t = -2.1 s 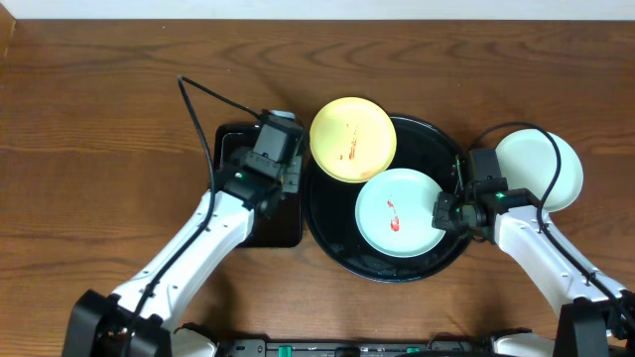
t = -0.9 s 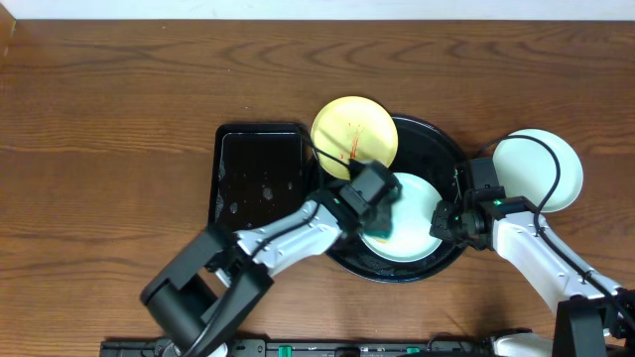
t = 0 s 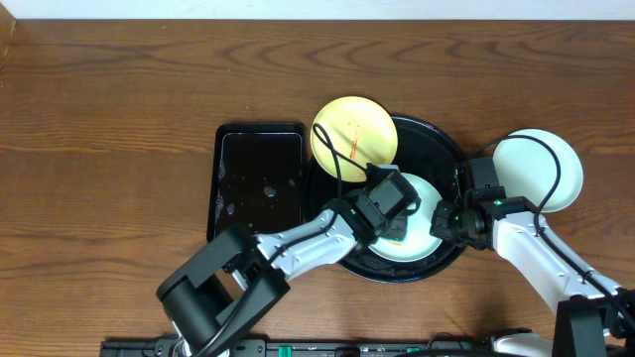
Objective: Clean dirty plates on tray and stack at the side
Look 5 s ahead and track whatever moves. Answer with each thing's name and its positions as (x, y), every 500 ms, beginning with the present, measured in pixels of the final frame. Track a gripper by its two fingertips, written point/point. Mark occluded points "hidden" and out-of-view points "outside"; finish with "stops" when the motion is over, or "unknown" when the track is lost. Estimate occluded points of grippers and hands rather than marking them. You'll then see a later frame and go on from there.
mint green plate: (400, 217) (399, 216) (399, 216) (399, 216) (399, 216) (399, 216) (403, 212) (438, 173) (421, 159) (418, 147) (422, 142)
green and yellow sponge: (396, 218) (390, 197) (401, 220) (353, 199) (306, 178) (278, 192) stops
robot's left gripper: (390, 215)/(392, 215) (388, 194)/(390, 194) (397, 216)/(400, 217) (369, 191)/(372, 192) (299, 171)/(302, 170) (268, 185)/(271, 184) stops
robot's right gripper: (443, 227)/(443, 227) (442, 227)/(442, 227) (442, 227)/(442, 227) (442, 227)/(443, 227) (440, 220)/(446, 223) (441, 225)/(441, 225) (448, 219)/(448, 219) (483, 179)/(483, 179) (463, 152)/(463, 152) (450, 141)/(450, 141) (456, 137)/(456, 137)

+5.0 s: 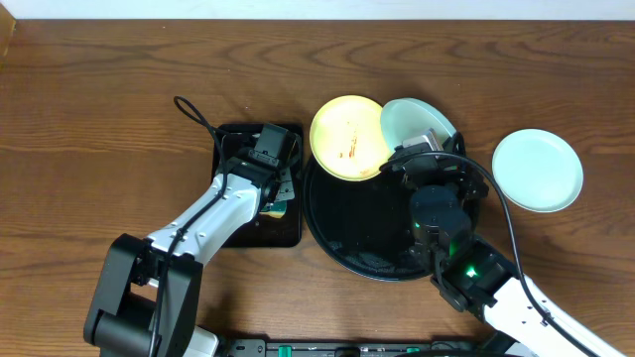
mint green plate: (422, 142) (449, 159) (443, 163) stops
green and yellow sponge: (275, 194) (273, 186) (274, 188) hidden hidden hidden (269, 184) (267, 184) (263, 183) stops
robot's left gripper: (268, 187)/(270, 187) (261, 179)/(263, 178) (253, 184)/(267, 182) (246, 175)/(272, 174) (248, 187)/(276, 186) (255, 188)/(260, 188) (245, 168)/(277, 166) (259, 169)/(263, 168) (235, 167)/(266, 162) (248, 173)/(269, 170) (252, 181)/(269, 179)
robot's right gripper: (456, 137)/(456, 137) (488, 160)/(488, 160) (487, 170)/(487, 170) stops

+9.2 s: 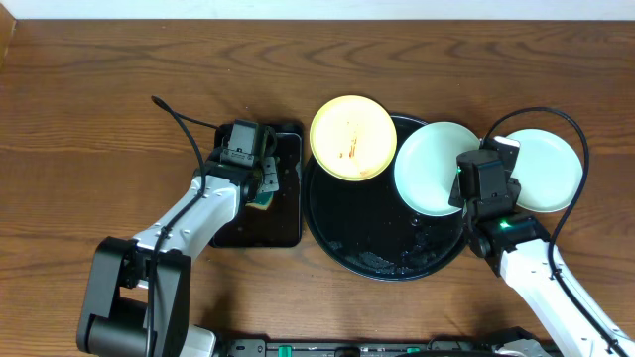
mint green plate: (440, 169) (440, 169) (440, 169) (440, 169) (440, 169) (440, 166) (439, 163) (438, 159) (456, 154) (479, 148) (508, 151)
robot's left gripper: (249, 175)/(268, 173) (249, 180)/(269, 177) (255, 179)/(261, 178) (245, 173)/(268, 170) (248, 179)/(266, 177) (254, 180)/(262, 179) (255, 181)/(257, 181) stops
robot's right gripper: (484, 175)/(484, 175) (484, 175)/(484, 175) (484, 175)/(484, 175) (484, 175)/(484, 175) (484, 175)/(484, 175) (484, 175)/(484, 175) (484, 175)/(484, 175) (488, 156)/(488, 156) (469, 138)/(469, 138) (502, 146)/(502, 146) (556, 180)/(556, 180)

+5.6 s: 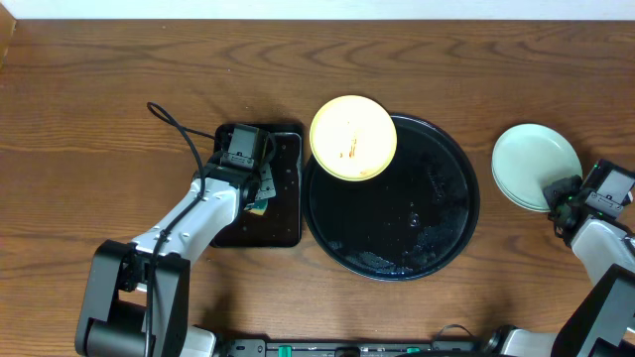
yellow plate: (353, 138) (353, 138) (353, 138) (353, 138) (356, 146) (361, 157) (372, 175) (376, 181) stops
green and yellow sponge: (258, 189) (258, 189) (258, 189) (258, 189) (258, 189) (258, 189) (257, 183) (244, 162) (236, 154) (236, 150) (237, 146)
robot's left gripper: (251, 184)/(253, 184) (251, 184)/(253, 184) (251, 185)/(253, 184) (250, 185)/(253, 184) (250, 185)/(252, 184) (250, 185)/(252, 184) (250, 182)/(252, 182) (242, 157)/(245, 156) (232, 151)/(234, 151) stops
robot's right gripper: (559, 187)/(566, 202) (517, 135)/(531, 149) (442, 119)/(467, 120) (398, 105)/(420, 102) (391, 121)/(397, 121) (395, 138)/(395, 138) (415, 168)/(415, 168) (417, 173)/(417, 173) stops

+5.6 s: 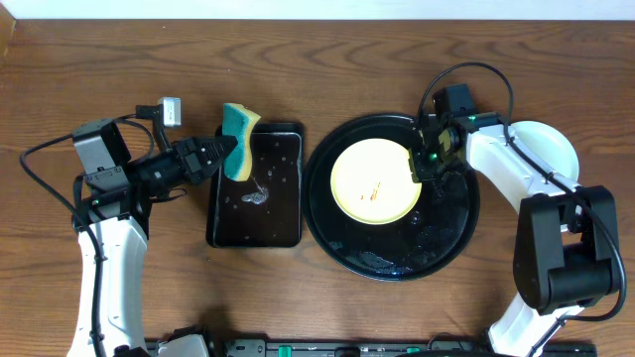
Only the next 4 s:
yellow plate: (376, 181) (376, 181) (376, 181) (376, 181) (376, 181) (369, 188) (368, 195) stops
green and yellow sponge: (238, 142) (238, 142) (238, 140) (245, 157) (254, 180) (282, 157) (346, 175) (371, 194) (360, 181)
robot's left gripper: (233, 140)/(234, 140) (233, 140)/(234, 140) (233, 138)/(234, 138) (245, 146)/(247, 146) (245, 175)/(247, 175) (266, 155)/(269, 155) (349, 171)/(352, 171) (363, 196)/(365, 196) (345, 184)/(347, 184)
robot's right gripper: (417, 173)/(417, 173) (417, 173)/(417, 173) (417, 173)/(417, 173) (417, 173)/(417, 173) (417, 174)/(417, 174) (410, 178)/(410, 178) (407, 191)/(407, 191) stops

